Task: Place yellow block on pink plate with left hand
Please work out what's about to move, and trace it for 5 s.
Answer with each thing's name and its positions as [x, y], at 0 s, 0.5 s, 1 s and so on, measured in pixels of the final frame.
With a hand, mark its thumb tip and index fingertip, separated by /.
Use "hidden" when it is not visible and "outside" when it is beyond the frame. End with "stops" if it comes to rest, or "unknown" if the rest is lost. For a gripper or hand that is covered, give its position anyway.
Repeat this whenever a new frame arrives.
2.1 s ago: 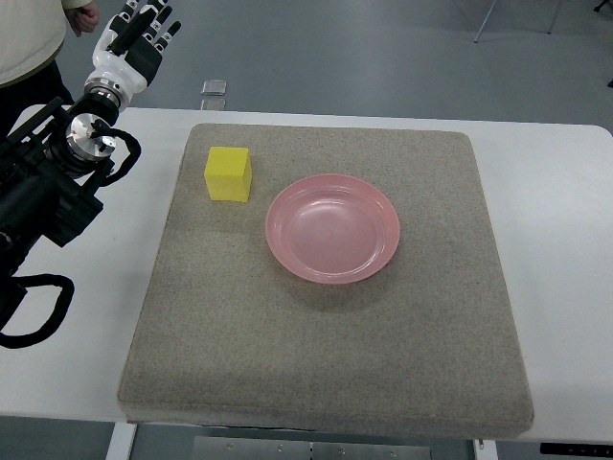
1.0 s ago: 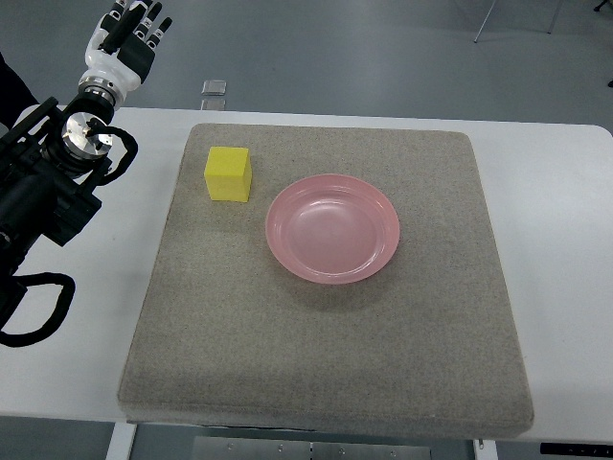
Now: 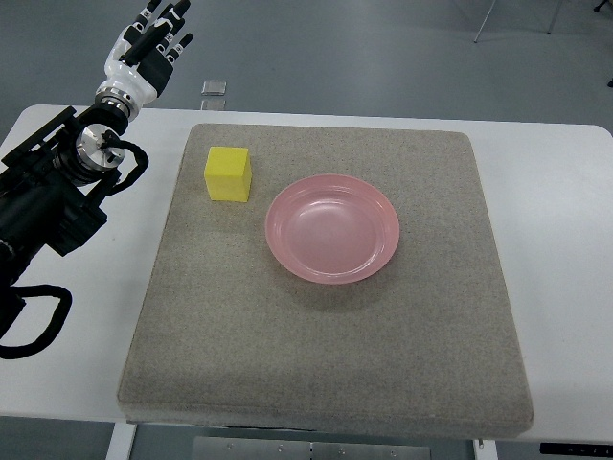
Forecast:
yellow block: [228, 174] [228, 174] [228, 174] [228, 174] [228, 174] [228, 174] [229, 174] [228, 175] [230, 177] [232, 152] [277, 147]
black and white robot hand: [185, 3]/[157, 1] [239, 19]/[202, 1] [252, 95]/[248, 35] [244, 130]/[258, 66] [231, 156]/[260, 96] [220, 180]/[261, 124] [216, 197]/[260, 144] [213, 203]/[254, 151] [220, 193]/[245, 151] [225, 166]/[243, 125] [269, 162]/[291, 119]

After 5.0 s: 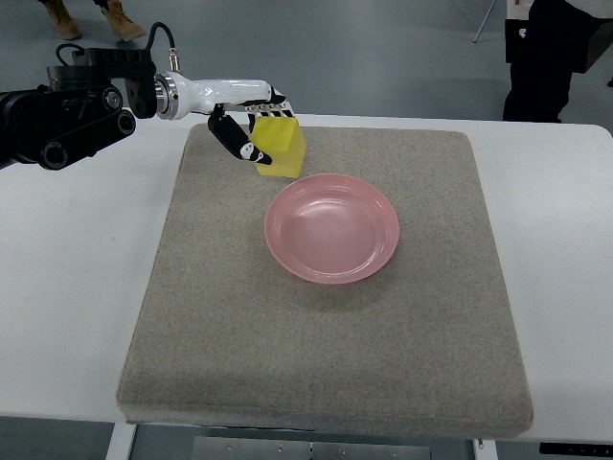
yellow block: [279, 147] [323, 188] [340, 205] [325, 219] [324, 222] [326, 219] stops
black and white robot hand: [270, 162]/[292, 119] [310, 202]/[342, 160] [328, 216]/[361, 178] [313, 231]/[346, 196] [312, 234]/[346, 199] [309, 233]/[352, 194] [303, 227]/[358, 180] [290, 205]/[343, 152] [250, 160]/[285, 99] [205, 110]/[215, 42] [178, 65]/[155, 7]

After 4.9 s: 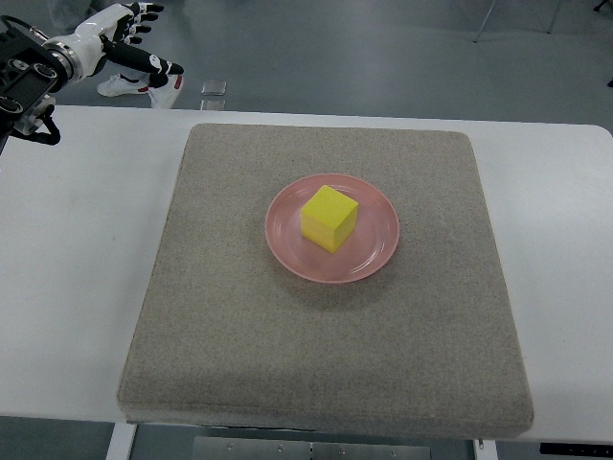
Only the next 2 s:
black and white robot hand: [182, 71]/[163, 8] [153, 25]/[108, 0] [104, 0]/[72, 0] [118, 7]/[90, 11] [120, 1]/[93, 4]

